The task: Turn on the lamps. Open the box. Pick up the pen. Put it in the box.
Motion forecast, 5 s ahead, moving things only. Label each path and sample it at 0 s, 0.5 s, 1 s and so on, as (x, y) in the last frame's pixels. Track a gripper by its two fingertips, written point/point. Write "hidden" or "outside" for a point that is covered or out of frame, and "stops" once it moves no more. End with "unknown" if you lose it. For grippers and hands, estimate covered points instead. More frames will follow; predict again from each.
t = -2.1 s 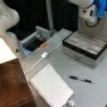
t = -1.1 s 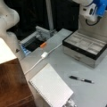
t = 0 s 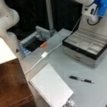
gripper: (103, 13)/outside (99, 9)/outside (87, 11)/outside (80, 17)/(87, 3) (68, 30)/(75, 16) (64, 37)/(71, 24) (64, 45)/(71, 34) (67, 57)/(73, 46) (72, 60)/(74, 50) (74, 61)/(72, 51) (77, 66)/(70, 56)

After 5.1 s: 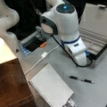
gripper: (77, 66)/(70, 57) (78, 67)/(71, 58) (80, 70)/(73, 60) (80, 73)/(74, 63) (81, 78)/(76, 67) (81, 81)/(76, 70) (80, 82)/(75, 71) (80, 82)/(75, 72) (82, 84)/(76, 73) (83, 85)/(78, 74) (83, 86)/(79, 77)

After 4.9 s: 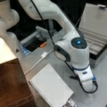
black pen: (81, 80) (81, 80) (81, 80) (79, 72) (79, 65) (79, 59) (79, 53) (81, 49) (83, 42) (85, 39) (88, 36)
gripper: (83, 85)/(79, 77) (82, 83)/(80, 80) (81, 81)/(80, 80) (79, 75)/(79, 73) (78, 65)/(77, 63) (76, 59)/(77, 58) (77, 54)/(78, 53) (79, 49)/(80, 48) (82, 43)/(83, 42) (84, 40)/(85, 39) (86, 37)/(87, 36)

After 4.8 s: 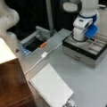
black pen: (87, 37) (89, 36) (89, 40) (89, 41) (90, 42) (91, 43) stops
gripper: (85, 38)/(86, 37) (88, 37)/(89, 36) (89, 41)/(90, 40) (89, 42)/(90, 41) (87, 44)/(90, 40) (85, 45)/(92, 38) (83, 42)/(91, 35) (79, 42)/(88, 35) (74, 45)/(83, 38) (66, 52)/(75, 44) (60, 56)/(70, 48)

